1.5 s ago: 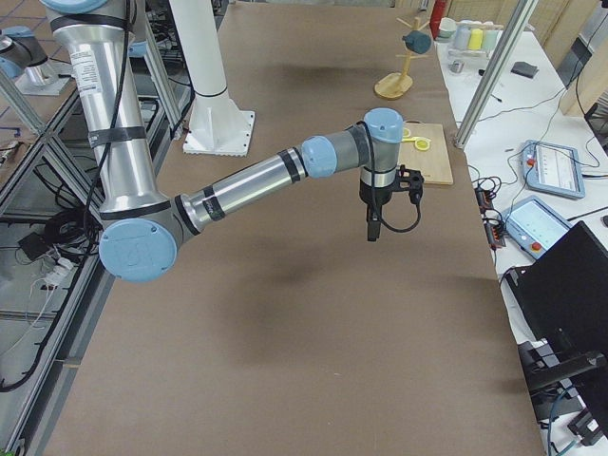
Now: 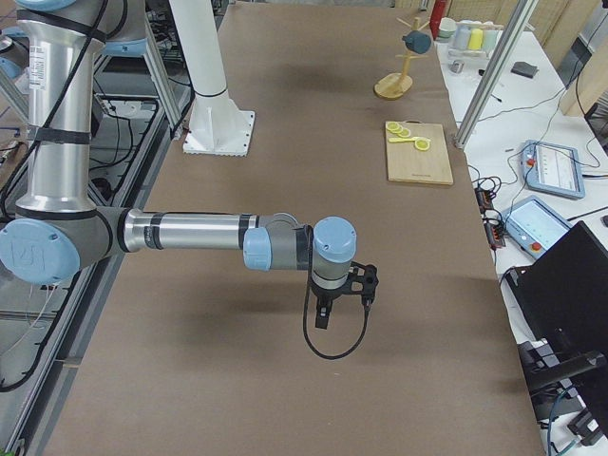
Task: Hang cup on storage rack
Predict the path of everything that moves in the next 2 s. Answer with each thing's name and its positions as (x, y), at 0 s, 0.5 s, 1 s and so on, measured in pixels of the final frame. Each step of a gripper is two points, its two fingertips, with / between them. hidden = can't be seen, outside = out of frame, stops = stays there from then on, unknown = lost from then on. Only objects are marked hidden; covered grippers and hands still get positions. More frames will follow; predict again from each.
robot's right gripper: (327, 288)/(322, 321) (327, 281)/(322, 314) (333, 277)/(328, 310) (338, 275)/(334, 307) (338, 274)/(334, 307)

